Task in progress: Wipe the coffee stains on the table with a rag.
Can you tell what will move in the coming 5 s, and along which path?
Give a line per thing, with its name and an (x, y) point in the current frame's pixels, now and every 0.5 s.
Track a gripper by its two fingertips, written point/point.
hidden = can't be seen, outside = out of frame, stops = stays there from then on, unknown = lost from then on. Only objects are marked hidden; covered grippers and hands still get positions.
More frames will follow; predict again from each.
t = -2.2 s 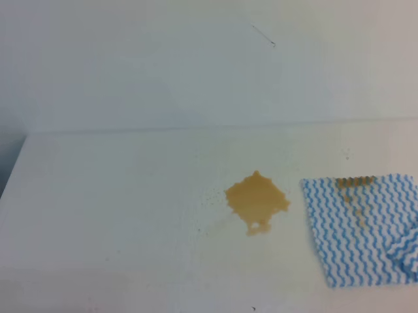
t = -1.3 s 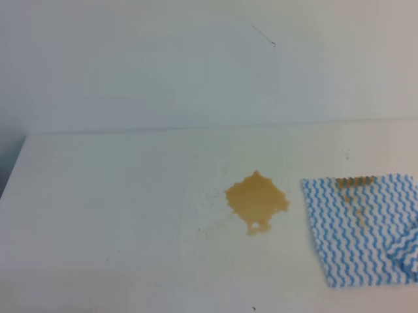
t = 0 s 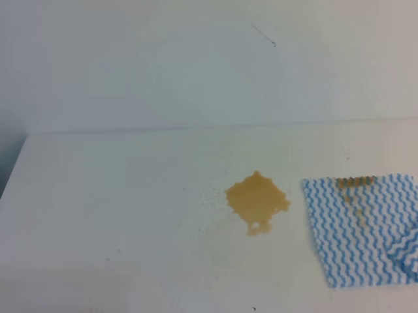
blue and white wavy-striped rag: (366, 230) (366, 230) (366, 230) (366, 230) (366, 230) (366, 230) (366, 230) (357, 216) (323, 192) (264, 197) (239, 222)
black robot gripper: outside outside (377, 205)/(368, 181) (373, 216)/(359, 197) (376, 221)/(374, 205) (364, 229)/(375, 215) (365, 232)/(376, 224) (358, 214)/(363, 211) (315, 186)/(320, 184) (251, 194)/(255, 192) (227, 221)/(231, 219)

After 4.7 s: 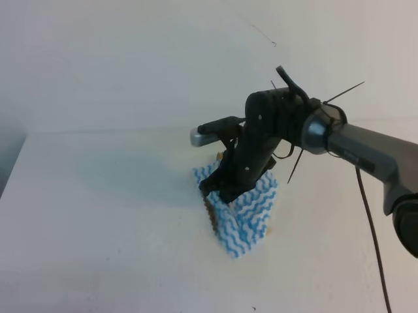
blue and white wavy-striped rag: (238, 203) (240, 235) (280, 238) (306, 246) (275, 270) (239, 259) (232, 218) (228, 185) (229, 185) (233, 181) (265, 177)
black robot gripper: (225, 202)/(229, 199) (228, 235)/(233, 233) (284, 239)/(289, 236) (318, 250)/(323, 247) (261, 277)/(265, 274) (219, 259)/(224, 256) (217, 212)/(221, 209) (215, 176)/(219, 174) (215, 185)/(219, 182) (219, 187)/(224, 185) (252, 184)/(258, 182)

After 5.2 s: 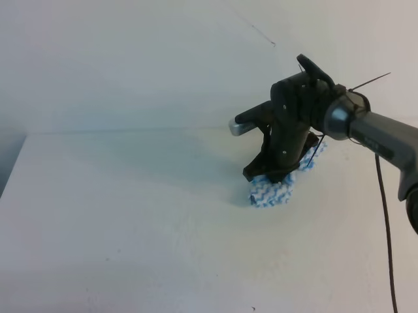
blue and white wavy-striped rag: (285, 175) (261, 219) (238, 263) (241, 282) (299, 243) (298, 198) (299, 204) (300, 206) stops
black robot gripper: (273, 183)/(278, 181) (254, 225)/(259, 223) (235, 268)/(241, 265) (244, 288)/(248, 285) (307, 251)/(310, 247) (298, 188)/(301, 184) (300, 200)/(304, 197) (333, 138)/(335, 121) (365, 73)/(366, 43) outside outside

